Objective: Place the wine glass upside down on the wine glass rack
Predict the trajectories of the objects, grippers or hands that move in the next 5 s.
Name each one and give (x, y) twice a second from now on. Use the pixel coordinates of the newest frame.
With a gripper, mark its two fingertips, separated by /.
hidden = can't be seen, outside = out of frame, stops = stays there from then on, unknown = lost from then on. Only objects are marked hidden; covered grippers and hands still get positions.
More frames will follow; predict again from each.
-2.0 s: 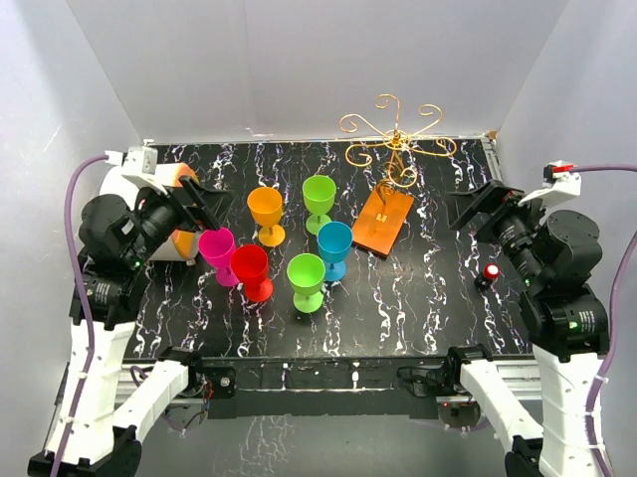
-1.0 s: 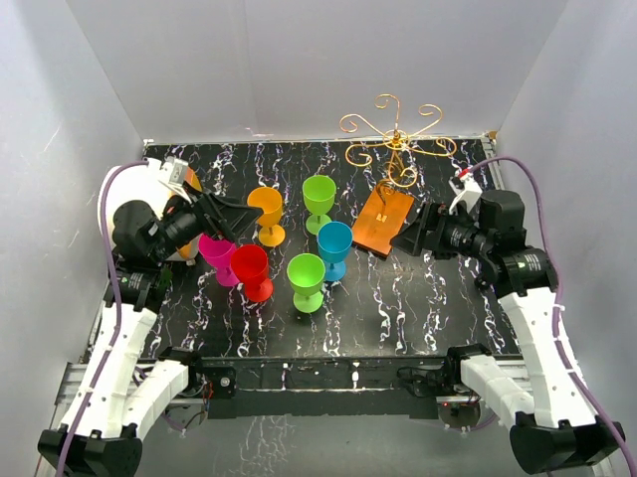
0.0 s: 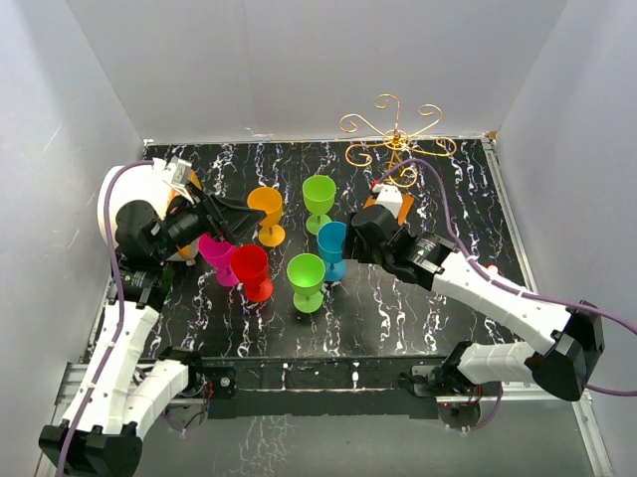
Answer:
blue plastic wine glass: (334, 248) (334, 248) (334, 249) (337, 247) (349, 230) (340, 193) (311, 164) (286, 167) (276, 175) (269, 178) (263, 179)
robot's left gripper: (245, 202)/(264, 211) (247, 204)/(266, 215) (246, 206)/(267, 216) (246, 208)/(267, 217) (260, 205)/(277, 208) (264, 180)/(271, 173) (260, 177)/(264, 153) (268, 195)/(262, 163) (263, 194)/(249, 162) (248, 170)/(239, 155) (245, 162)/(243, 159)
robot's right gripper: (344, 244)/(366, 246) (344, 233)/(358, 235) (349, 238)/(355, 239) (355, 237)/(357, 238) (380, 225)/(383, 225) (374, 190)/(376, 190) (349, 156)/(352, 156) (325, 160)/(327, 160) (306, 172)/(308, 171) (302, 173)/(304, 172) (300, 182)/(303, 181)

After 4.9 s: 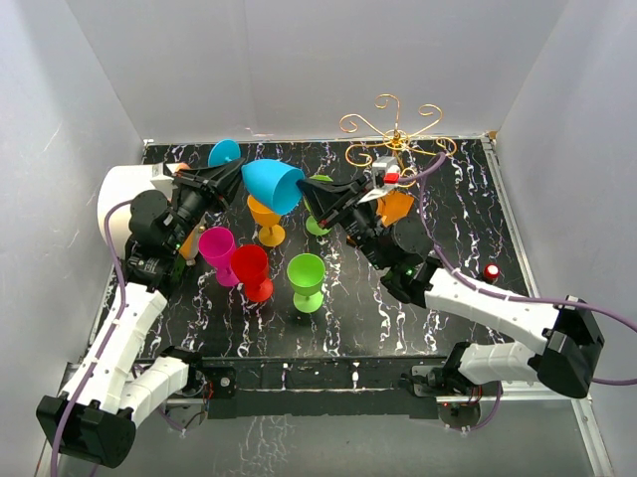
blue plastic wine glass: (263, 180) (263, 174) (274, 193) (285, 210) (291, 216) (290, 219) (289, 219) (325, 226) (389, 212) (402, 203) (415, 194)
robot's left gripper: (244, 161)/(243, 159) (242, 149)/(241, 147) (265, 156)/(266, 156) (298, 199)/(299, 201) (299, 201)/(299, 203) (297, 207)/(298, 209) (296, 210)/(297, 214) (277, 212)/(290, 249) (267, 215)/(284, 247) stops
robot's right gripper: (298, 179)/(300, 178) (311, 207)/(333, 197) (325, 223)/(355, 206) (314, 208)/(337, 207) (316, 194)/(326, 204) (304, 198)/(307, 203) (296, 202)/(297, 204) (327, 217)/(328, 218) (390, 205)/(392, 206) (392, 206)/(395, 207) (419, 172)/(421, 174)

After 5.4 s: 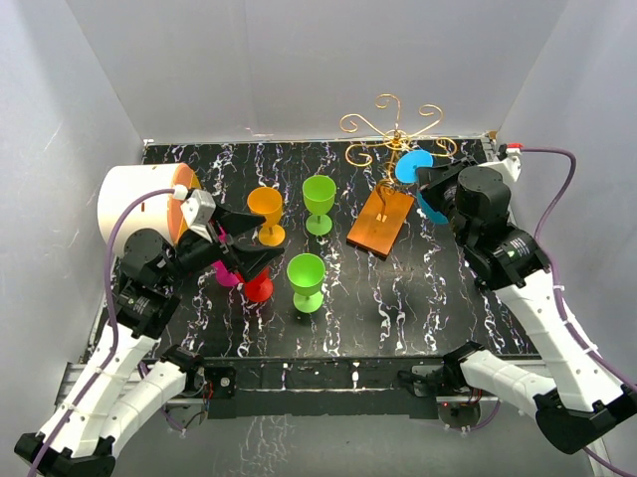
blue plastic wine glass: (425, 187) (413, 182) (402, 178) (400, 183) (411, 189) (421, 193) (405, 196) (395, 198) stops
robot's left gripper: (265, 218)/(283, 246) (267, 218)/(285, 245) (266, 218)/(284, 245) (265, 218)/(284, 244) (261, 218)/(282, 242) (255, 215)/(279, 235) (247, 216)/(275, 229) (247, 218)/(275, 234) (253, 231)/(278, 246) (290, 260)/(306, 267) (309, 274)/(331, 283)
robot's right gripper: (420, 169)/(422, 171) (415, 159)/(416, 162) (401, 158)/(402, 160) (399, 163)/(400, 165) (408, 172)/(409, 174) (417, 174)/(419, 176) (422, 172)/(427, 179) (424, 173)/(436, 189) (434, 173)/(455, 189) (449, 200)/(472, 216) (461, 217)/(481, 236)

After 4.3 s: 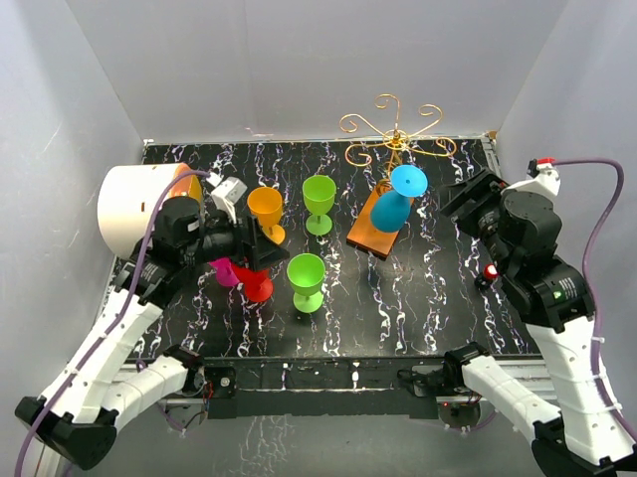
green plastic wine glass: (307, 280) (307, 280) (307, 280) (310, 279) (328, 269) (346, 259) (361, 251) (368, 250) (372, 253) (376, 260) (391, 272)
robot's left gripper: (272, 245)/(289, 253) (302, 271)/(322, 280) (313, 279)/(331, 287) (316, 280)/(326, 285) (326, 272)/(328, 273) (347, 249)/(348, 250) (359, 252)/(360, 252) (365, 256)/(366, 257) (370, 261)/(370, 262) (354, 264)/(368, 282) (327, 265)/(346, 283)
robot's right gripper: (443, 188)/(466, 203) (461, 210)/(483, 228) (451, 228)/(470, 246) (425, 246)/(438, 264) (401, 254)/(410, 272) (393, 254)/(390, 272) (389, 254)/(387, 269) (386, 255)/(384, 269) (383, 253)/(381, 259) (388, 251)/(387, 256) (410, 252)/(412, 255)

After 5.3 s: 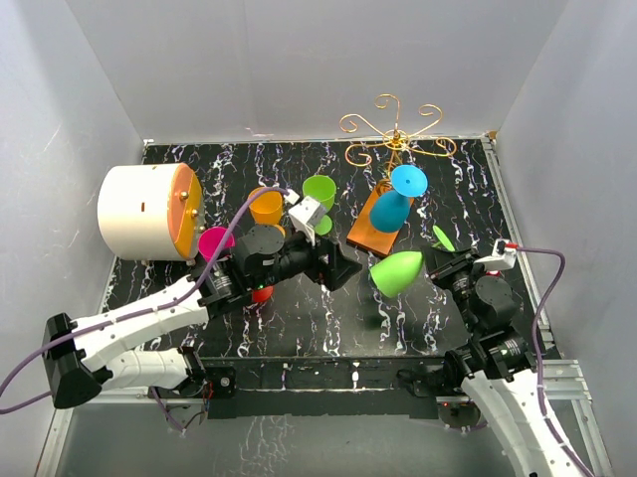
green plastic wine glass: (405, 267) (406, 260) (391, 263) (385, 263) (383, 260) (380, 259) (376, 256) (360, 236) (353, 219) (362, 204) (364, 186)
robot's left gripper: (338, 247)/(361, 265) (343, 241)/(373, 249) (361, 230)/(380, 226) (363, 234)/(375, 225) (372, 234)/(377, 227) (373, 234)/(376, 229) (373, 233)/(374, 232) (351, 210)/(352, 209) (344, 196)/(345, 195) (358, 178)/(359, 177) (363, 160)/(363, 159)
robot's right gripper: (425, 246)/(427, 248) (415, 243)/(419, 242) (390, 250)/(393, 248) (382, 248)/(384, 245) (378, 249)/(380, 246) (375, 247)/(377, 243) (371, 248)/(374, 243) (380, 257)/(396, 231) (408, 185)/(417, 182) (400, 183)/(408, 185) (409, 190)/(417, 191)

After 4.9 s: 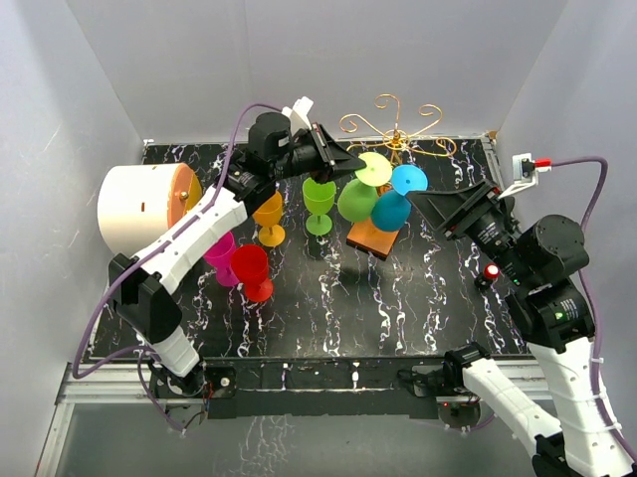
green plastic wine glass: (362, 189) (367, 175) (359, 174) (352, 173) (349, 174) (354, 181) (355, 186) stops
red plastic wine glass: (252, 271) (252, 271) (252, 271) (252, 271) (252, 271) (252, 271) (252, 271) (252, 271) (252, 271) (259, 269) (276, 263)
robot's left gripper: (364, 164)/(364, 164) (370, 152)/(371, 152) (363, 145)/(364, 144) (349, 146)/(349, 145) (352, 152)/(352, 151) (358, 159)/(362, 156) (351, 169)/(366, 160) (329, 194)/(350, 188) (253, 259)/(278, 259) (259, 268)/(269, 268) (265, 268)/(266, 268)
robot's right gripper: (408, 190)/(417, 191) (410, 190)/(419, 191) (409, 193)/(418, 195) (407, 195)/(416, 197) (404, 197)/(414, 200) (403, 198)/(412, 201) (403, 198)/(412, 201) (403, 199)/(412, 202) (400, 196)/(411, 199) (404, 198)/(415, 201) (404, 210)/(415, 215)

